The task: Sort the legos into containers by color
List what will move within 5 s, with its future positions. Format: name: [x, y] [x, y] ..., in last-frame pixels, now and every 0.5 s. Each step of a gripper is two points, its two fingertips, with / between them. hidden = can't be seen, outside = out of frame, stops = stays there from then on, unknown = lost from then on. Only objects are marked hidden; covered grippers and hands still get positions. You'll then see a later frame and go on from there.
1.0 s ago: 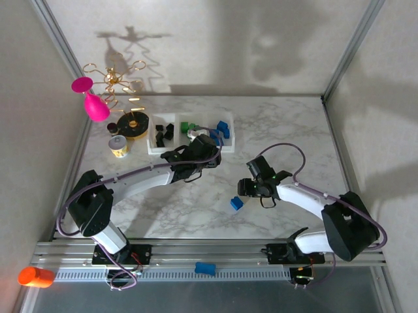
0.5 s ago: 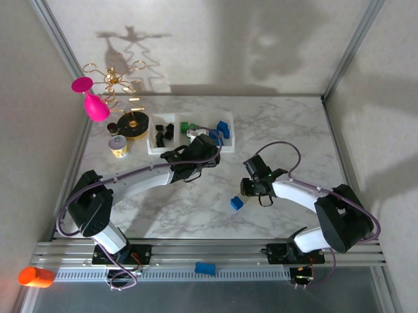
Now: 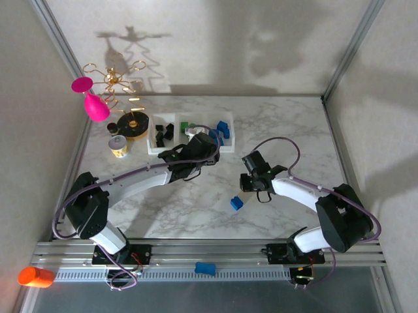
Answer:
robot's left gripper: [201, 151]/[215, 150] [183, 143]/[198, 140] [173, 154]/[190, 150] [172, 154]/[191, 150] [171, 166]/[194, 161] [168, 172]/[190, 167] [165, 172]/[187, 166] [163, 170]/[185, 163] [155, 154]/[177, 147] [148, 148]/[170, 139] [148, 147]/[169, 137]
robot's right gripper: [244, 184]/[249, 184] [227, 148]/[232, 147] [217, 130]/[223, 130] [216, 131]/[227, 130] [226, 171]/[240, 168] [228, 200]/[245, 195] [232, 203]/[242, 201] [227, 193]/[233, 191] [218, 145]/[225, 144] [216, 126]/[222, 126] [211, 119]/[225, 118]

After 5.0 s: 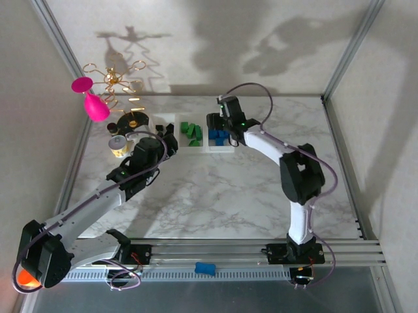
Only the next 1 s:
robot's left gripper: [147, 147]/[169, 137] [112, 156]/[134, 142] [101, 165]/[122, 152]
robot's right gripper: [211, 119]/[226, 117] [261, 128]/[284, 133] [289, 150]/[311, 158]

